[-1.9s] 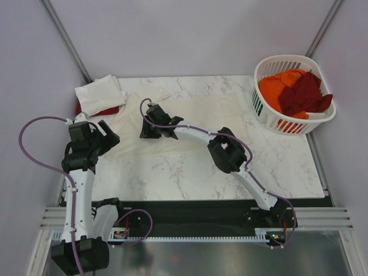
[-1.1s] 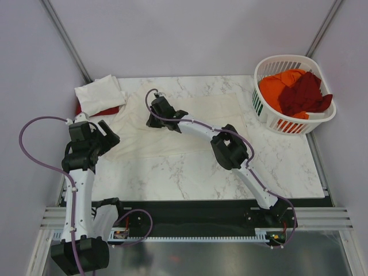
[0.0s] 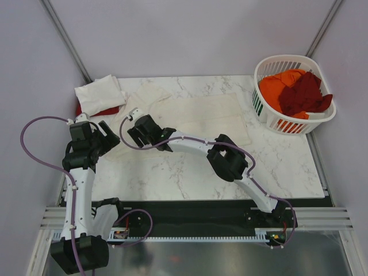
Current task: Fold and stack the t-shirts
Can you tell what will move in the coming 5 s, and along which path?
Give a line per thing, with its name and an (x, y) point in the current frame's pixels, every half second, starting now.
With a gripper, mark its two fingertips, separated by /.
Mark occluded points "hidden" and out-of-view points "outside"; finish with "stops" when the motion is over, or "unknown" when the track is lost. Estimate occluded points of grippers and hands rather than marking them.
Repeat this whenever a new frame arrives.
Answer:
robot's right gripper: (138, 139)/(149, 130) (141, 138)/(149, 131) (146, 136)/(148, 135) (150, 129)/(150, 129) (147, 130)/(153, 125) (142, 137)/(150, 130) (140, 138)/(146, 133) (144, 140)/(151, 133) (146, 138)/(148, 136) (149, 135)/(149, 135) (149, 109)/(149, 109)

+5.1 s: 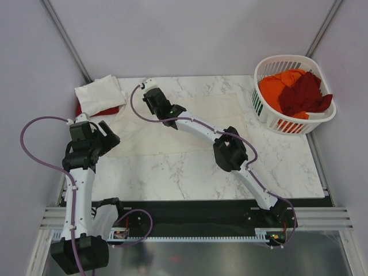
cream t-shirt: (177, 124) (177, 124) (177, 124) (177, 124) (177, 124) (177, 124) (179, 126) (183, 129) (189, 144) (189, 147) (189, 147)
robot's left gripper: (104, 147)/(118, 138) (104, 148)/(118, 138) (112, 151)/(127, 139) (113, 164)/(125, 150) (110, 163)/(123, 150) (110, 161)/(119, 151) (115, 151)/(115, 151) (120, 148)/(120, 148) (126, 165)/(129, 162) (118, 162)/(130, 150) (125, 105)/(137, 95)
robot's right gripper: (152, 103)/(154, 102) (160, 112)/(175, 105) (203, 116)/(222, 115) (237, 137)/(252, 145) (242, 142)/(244, 143) (243, 143)/(243, 143) (242, 144)/(242, 144) (248, 142)/(248, 142) (257, 158)/(259, 159) (255, 136)/(270, 148) (237, 132)/(252, 140)

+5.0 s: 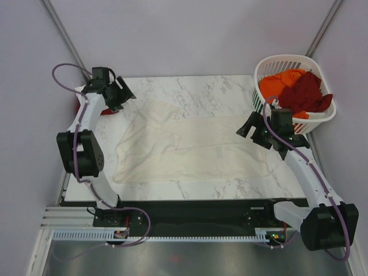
robot's left gripper: (124, 107)/(136, 98) (141, 100)/(151, 93) (152, 102)/(158, 97) (159, 103)/(159, 103) (155, 99)/(155, 99) (149, 102)/(149, 102) (144, 109)/(144, 109) (137, 114)/(137, 114) (135, 115)/(135, 115) (134, 115)/(134, 115) (133, 112)/(133, 112)
robot's right gripper: (237, 132)/(252, 140) (230, 132)/(245, 137) (227, 132)/(242, 138) (227, 132)/(242, 138) (225, 127)/(242, 132) (229, 112)/(245, 115) (233, 113)/(248, 117) (235, 116)/(247, 119) (240, 116)/(240, 116) (239, 118)/(239, 118) (245, 105)/(245, 105)

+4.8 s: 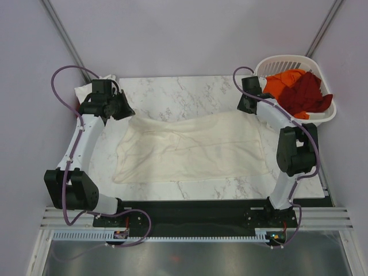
cream t-shirt: (191, 148) (190, 151) (190, 161) (190, 160) (189, 161) (189, 162) (194, 152) (200, 143) (202, 138) (201, 138) (192, 143)
robot's left gripper: (134, 113)/(134, 113) (130, 120)/(130, 120) (130, 149)/(130, 149) (133, 157)/(133, 157) (123, 166)/(140, 158) (123, 158)/(138, 152) (129, 156)/(129, 156) (144, 115)/(144, 115) (180, 90)/(194, 90) (164, 61)/(182, 61) (154, 93)/(173, 93)
robot's right gripper: (243, 109)/(243, 109) (250, 116)/(250, 116) (252, 138)/(252, 138) (253, 152)/(253, 152) (247, 149)/(265, 158) (238, 140)/(256, 147) (233, 139)/(250, 145) (232, 150)/(248, 157) (228, 145)/(244, 150) (228, 151)/(245, 156) (185, 180)/(202, 178)

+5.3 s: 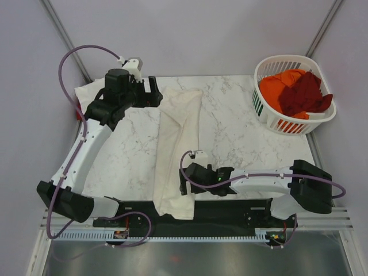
cream t-shirt: (178, 152) (178, 152) (178, 152) (178, 152) (178, 152) (179, 151) (182, 150) (184, 150) (185, 149) (185, 148) (183, 143)
robot's left gripper: (142, 96)/(162, 96) (135, 148)/(154, 147) (136, 160)/(154, 157) (136, 162)/(154, 158) (137, 162)/(154, 158) (139, 163)/(157, 160) (158, 197)/(176, 197) (167, 206)/(178, 206) (175, 203)/(186, 203) (182, 201)/(182, 201) (176, 183)/(176, 183)
robot's right gripper: (181, 189)/(199, 185) (190, 207)/(205, 204) (188, 209)/(200, 207) (184, 218)/(197, 214) (184, 217)/(197, 215) (192, 214)/(192, 214) (204, 204)/(204, 204) (204, 195)/(204, 195) (209, 195)/(209, 195) (210, 195)/(210, 195) (204, 177)/(204, 177)

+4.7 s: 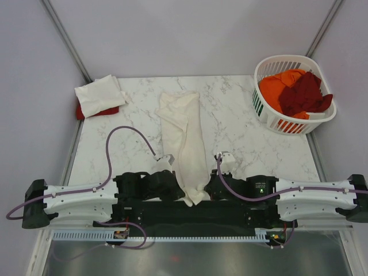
cream t-shirt: (184, 147) (182, 139) (179, 133) stops
robot's left gripper: (184, 194)/(184, 194) (169, 167)/(169, 167) (167, 147)/(167, 147) (164, 136)/(175, 132) (156, 117)/(172, 111) (161, 154)/(169, 151) (164, 155)/(170, 153) (160, 157)/(174, 152) (152, 156)/(166, 151) (151, 162)/(162, 158) (161, 157)/(161, 157)
robot's right gripper: (205, 189)/(205, 189) (204, 161)/(204, 161) (202, 142)/(202, 142) (190, 128)/(207, 126) (193, 119)/(209, 117) (181, 146)/(184, 146) (173, 136)/(176, 135) (171, 98)/(186, 96) (193, 153)/(206, 153) (189, 164)/(198, 165) (190, 168)/(190, 168)

